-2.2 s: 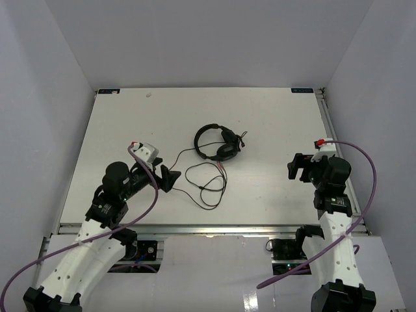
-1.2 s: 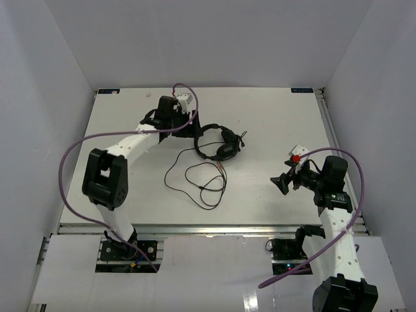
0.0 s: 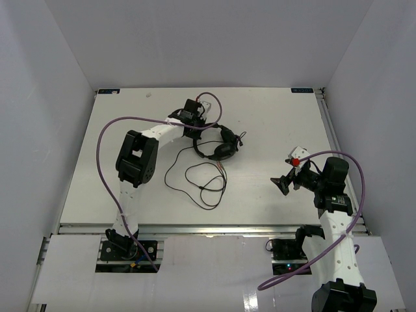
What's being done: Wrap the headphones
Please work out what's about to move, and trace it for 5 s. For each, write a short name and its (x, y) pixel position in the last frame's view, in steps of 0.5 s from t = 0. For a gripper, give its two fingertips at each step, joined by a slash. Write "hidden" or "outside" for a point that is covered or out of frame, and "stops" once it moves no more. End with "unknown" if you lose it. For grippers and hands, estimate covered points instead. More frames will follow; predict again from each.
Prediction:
black wired headphones: (218, 142) (211, 153) (206, 166) (208, 123) (210, 106) (204, 95) (188, 80) (172, 72) (187, 100) (190, 102) (206, 102)
robot's left gripper: (198, 137)/(198, 137) (188, 141)/(188, 141) (187, 160)/(187, 160) (190, 113)/(190, 113) (192, 104)/(192, 104) (188, 96)/(188, 96) (161, 90)/(161, 89) (155, 86)/(155, 86) (157, 114)/(158, 114) (164, 113)/(164, 113) (185, 119)/(185, 119)
robot's right gripper: (271, 178)/(284, 161) (265, 187)/(275, 167) (255, 170)/(260, 149) (233, 161)/(236, 142) (203, 156)/(203, 136) (187, 165)/(184, 147) (187, 170)/(187, 170) (196, 164)/(196, 163) (227, 145)/(227, 145) (233, 162)/(233, 162) (229, 149)/(229, 148)

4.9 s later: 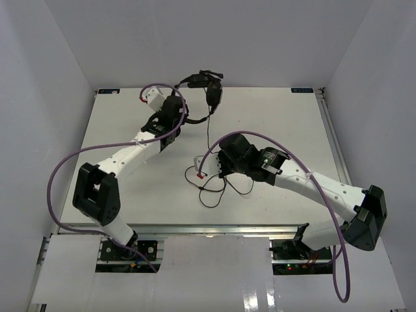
black wired headphones: (200, 95) (218, 124) (220, 149) (226, 164) (227, 176) (226, 168) (233, 140) (235, 101) (209, 56) (194, 57) (184, 70)
robot's left gripper: (179, 113)/(179, 112) (193, 136)/(193, 136) (198, 145)/(198, 145) (207, 159)/(207, 159) (210, 166)/(211, 166) (208, 151)/(209, 151) (215, 121)/(215, 121) (210, 83)/(210, 83) (181, 61)/(181, 61) (148, 74)/(148, 74) (150, 80)/(150, 80)
robot's right gripper: (226, 156)/(226, 156) (244, 130)/(244, 129) (249, 129)/(249, 128) (242, 136)/(242, 135) (229, 143)/(229, 143) (227, 152)/(227, 150) (218, 161)/(217, 155) (214, 170)/(212, 166) (208, 173)/(208, 173) (220, 167)/(220, 167) (228, 160)/(228, 160)

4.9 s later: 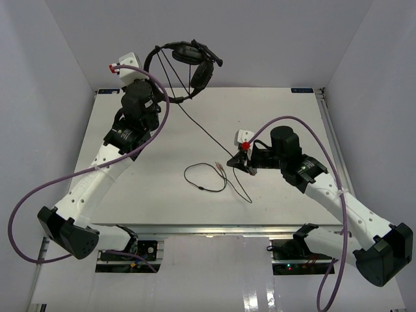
black wired headphones: (185, 69) (181, 72) (189, 81) (197, 110) (208, 156) (215, 175) (218, 164) (219, 100) (210, 59) (197, 60) (205, 127)
robot's left gripper: (149, 79)/(150, 79) (149, 82)/(149, 82) (148, 80)/(148, 80) (170, 111)/(170, 111) (186, 150)/(186, 150) (200, 160)/(201, 160) (202, 137)/(202, 138) (195, 93)/(196, 93) (180, 64)/(180, 63) (163, 67)/(163, 67) (175, 123)/(175, 123)
robot's right gripper: (226, 164)/(226, 163) (230, 152)/(230, 152) (228, 158)/(228, 158) (229, 142)/(230, 141) (240, 138)/(241, 137) (230, 144)/(231, 143) (219, 166)/(218, 160) (218, 176)/(216, 171) (219, 176)/(218, 174) (219, 168)/(219, 168) (234, 136)/(234, 136)

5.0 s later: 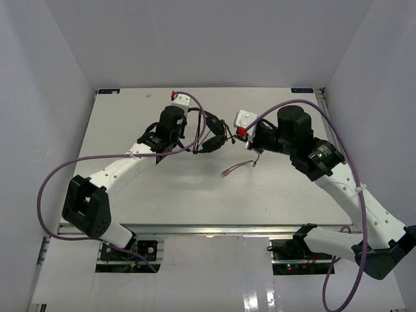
black wired headphones: (206, 131) (213, 169) (221, 157) (231, 104) (220, 67) (215, 127) (215, 158) (219, 169) (225, 172) (231, 139) (222, 119)
robot's left gripper: (175, 123)/(175, 123) (198, 150)/(198, 150) (201, 136)/(201, 137) (215, 84)/(215, 84) (181, 63)/(182, 63) (188, 113)/(189, 113) (197, 136)/(198, 136) (202, 147)/(202, 147) (212, 145)/(213, 146) (213, 119)/(213, 119) (194, 115)/(194, 115)
robot's right gripper: (234, 136)/(234, 135) (237, 127)/(237, 127) (226, 148)/(226, 148) (223, 164)/(223, 164) (223, 171)/(223, 171) (225, 153)/(225, 152) (237, 141)/(237, 141) (231, 144)/(231, 143) (227, 153)/(228, 146) (227, 158)/(227, 158) (229, 158)/(229, 158)

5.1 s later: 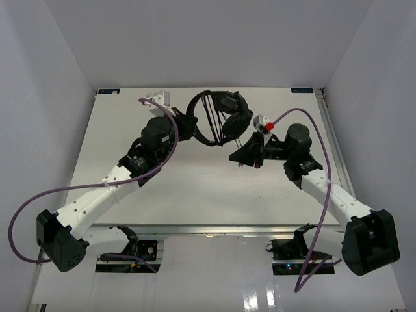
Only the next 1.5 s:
black wired headphones: (221, 117) (215, 135) (212, 146) (205, 149)
robot's left gripper: (194, 117)/(194, 117) (188, 146)/(188, 146) (188, 161)/(188, 161) (174, 162)/(190, 151)
robot's right gripper: (228, 158)/(228, 157) (227, 167)/(227, 167) (222, 177)/(222, 177) (227, 177)/(231, 170)

